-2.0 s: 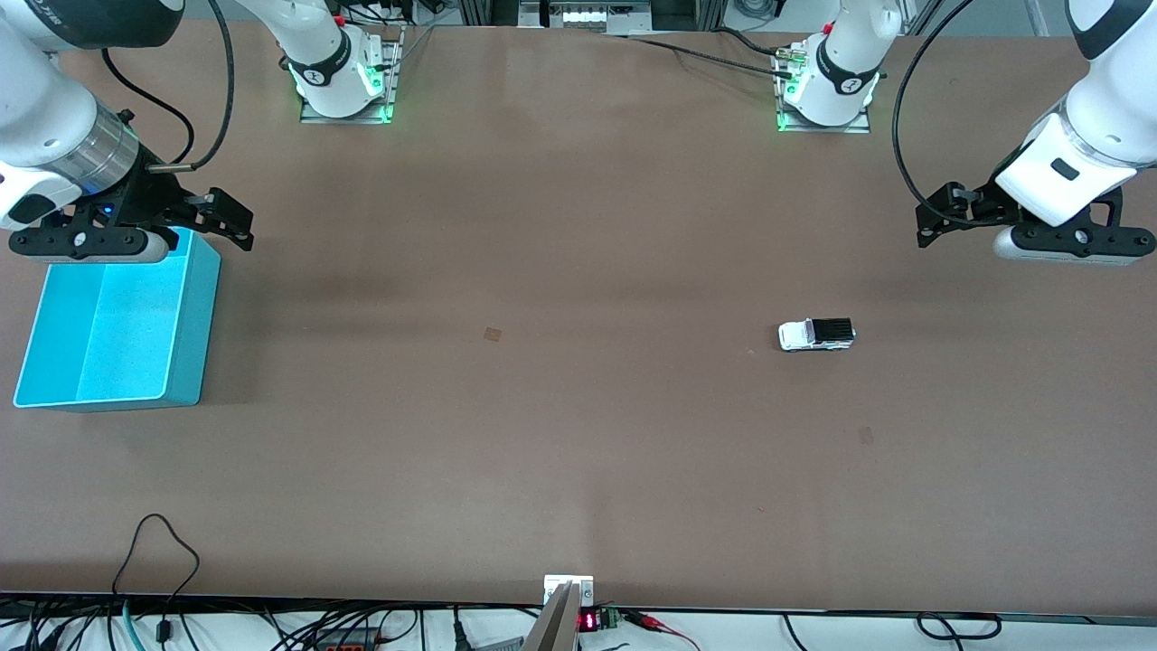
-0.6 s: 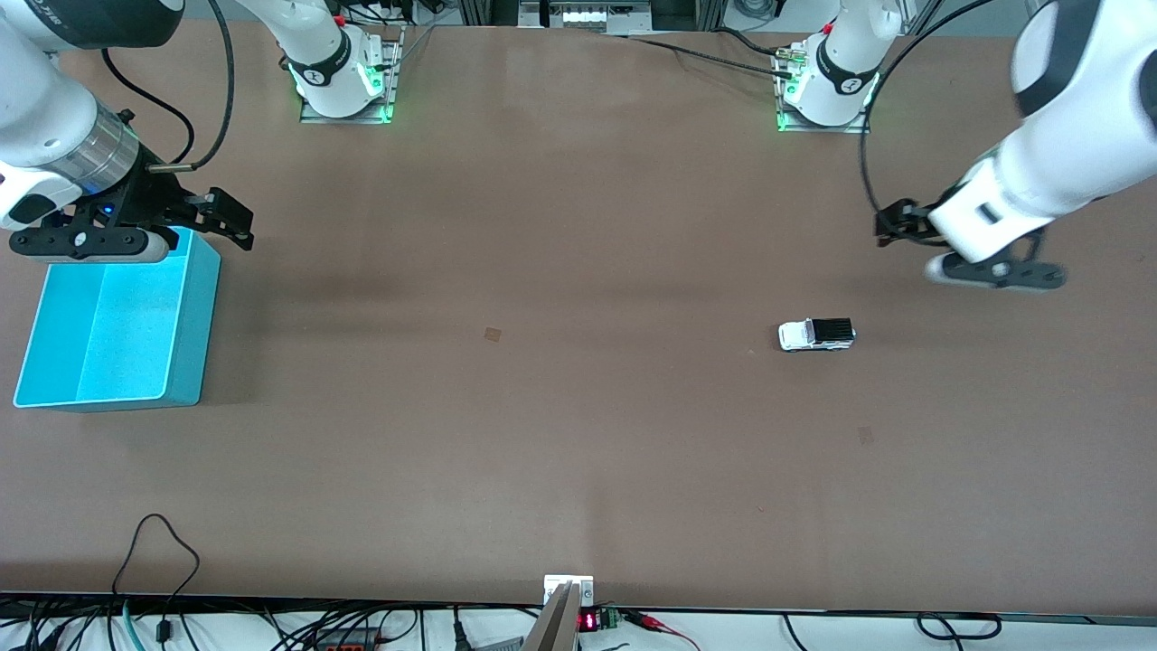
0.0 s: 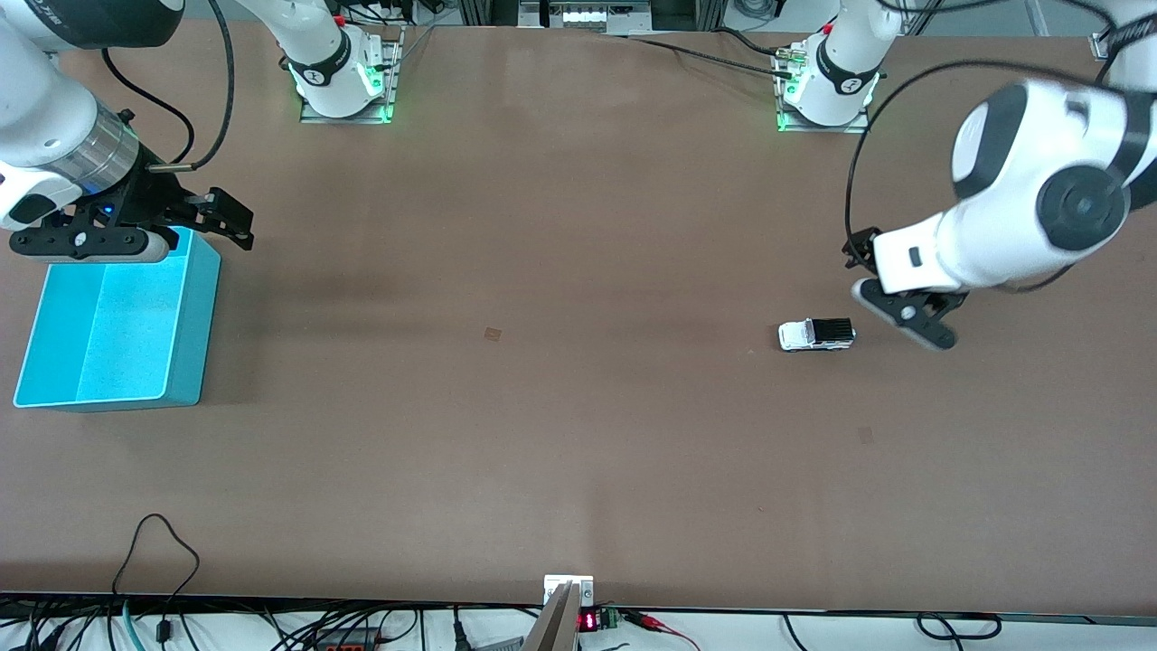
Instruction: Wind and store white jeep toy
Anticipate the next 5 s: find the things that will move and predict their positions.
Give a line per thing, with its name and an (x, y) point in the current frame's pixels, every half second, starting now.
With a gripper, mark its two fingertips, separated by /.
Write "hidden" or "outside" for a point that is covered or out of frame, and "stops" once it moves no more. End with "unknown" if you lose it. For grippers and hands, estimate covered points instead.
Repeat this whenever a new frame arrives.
white toy jeep with black roof: (817, 335) (817, 335) (817, 335) (817, 335) (819, 337) (820, 339) (840, 340) (882, 340) (903, 342) (883, 340) (831, 336)
robot's left gripper: (853, 261)/(905, 295) (841, 307)/(865, 356) (820, 319)/(834, 365) (829, 318)/(841, 363) (817, 326)/(822, 352) (818, 327)/(822, 351) (842, 327)/(845, 351) (894, 328)/(897, 353) (910, 329)/(912, 356) (917, 322)/(918, 369) (929, 310)/(932, 359)

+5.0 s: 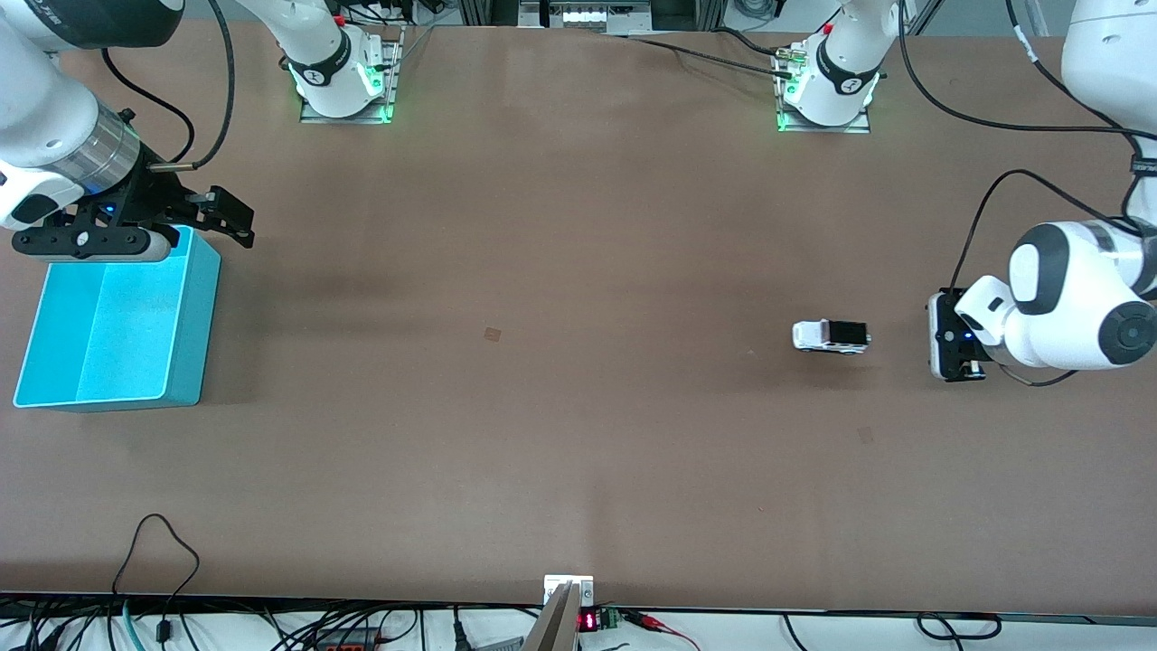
white toy jeep with black roof: (830, 336) (763, 333) (683, 327) (603, 322) (531, 317) (473, 314) (446, 312) stops
robot's left gripper: (930, 309)/(933, 359) (939, 290)/(954, 343) (918, 262)/(954, 312) (865, 262)/(919, 304) (863, 267)/(932, 291) (913, 255)/(988, 261) (909, 242)/(980, 247) (915, 222)/(987, 227) (920, 219)/(992, 224) (929, 202)/(1002, 206) (918, 205)/(990, 210)

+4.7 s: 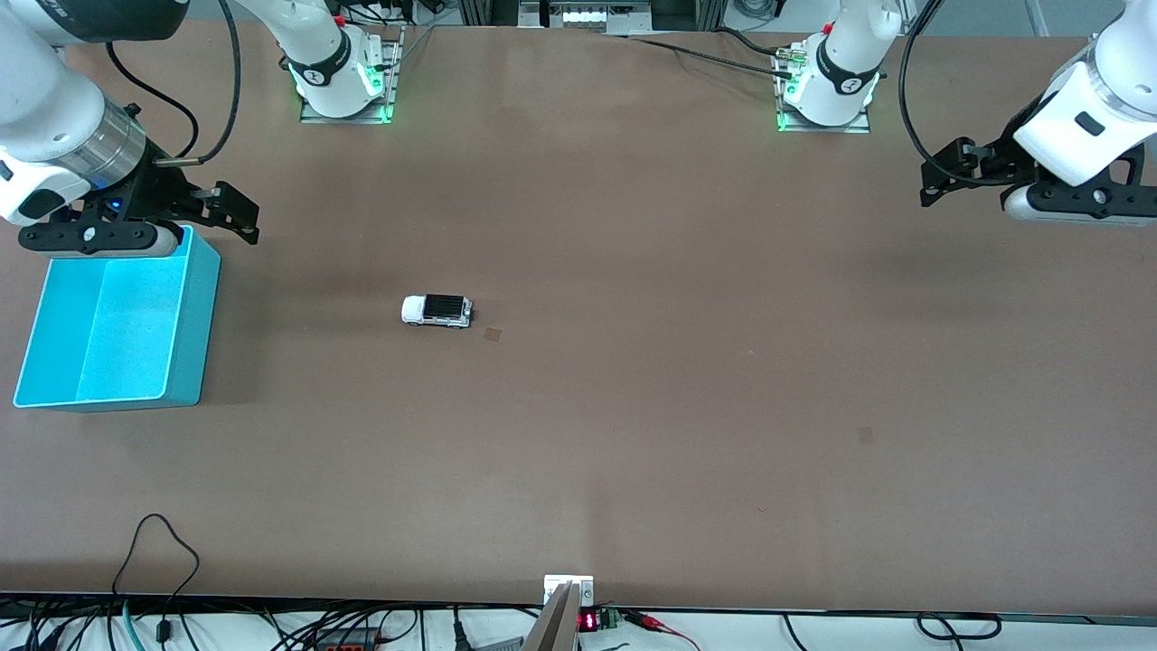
white toy jeep with black roof: (437, 311) (437, 311) (437, 311) (437, 311) (437, 311) (437, 311) (437, 311) (437, 311) (426, 315) (369, 331) (291, 339)
robot's right gripper: (183, 239)/(252, 238) (218, 245)/(284, 231) (282, 291)/(330, 254) (365, 320)/(393, 272) (426, 321)/(443, 276) (437, 325)/(450, 281) (434, 322)/(447, 280) (433, 325)/(445, 285) (430, 325)/(437, 302) (357, 338)/(371, 314) (261, 344)/(286, 325)

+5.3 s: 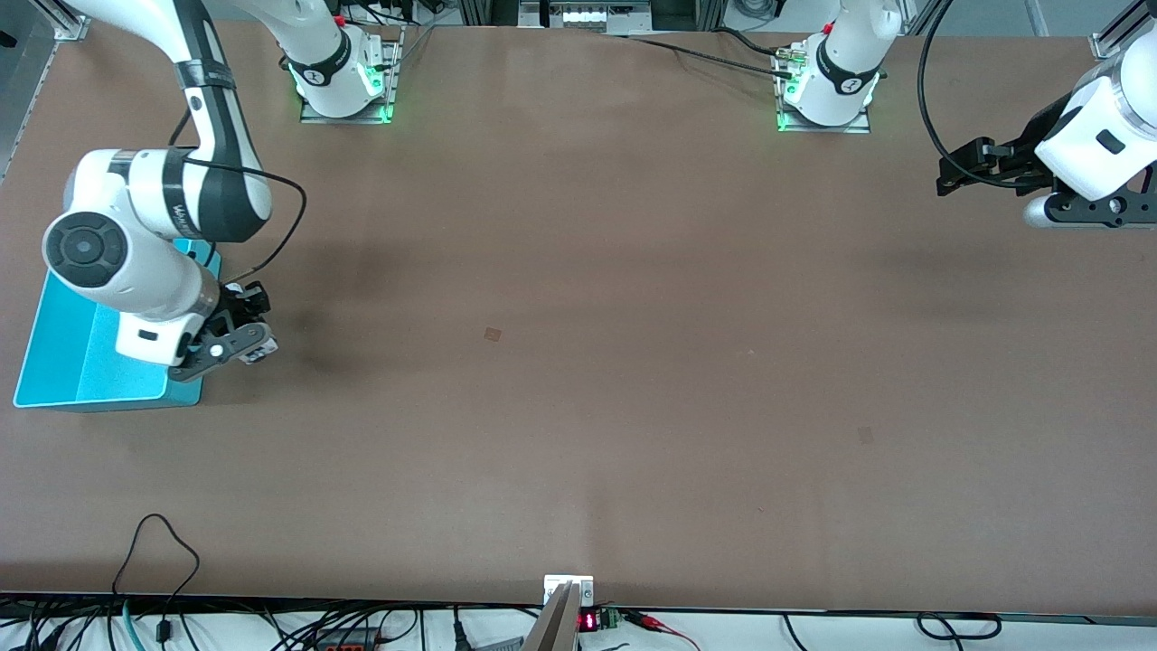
white toy jeep with black roof: (246, 336) (183, 319) (130, 301) (114, 297) (131, 291) (141, 293) (150, 295) stops
robot's right gripper: (226, 333)/(255, 319) (165, 320)/(198, 312) (107, 308)/(140, 305) (97, 296)/(128, 295) (117, 293)/(144, 292) (129, 294)/(156, 292) (115, 298)/(164, 293) (90, 324)/(145, 312) (65, 332)/(126, 315) (60, 301)/(127, 285) (101, 256)/(169, 248)

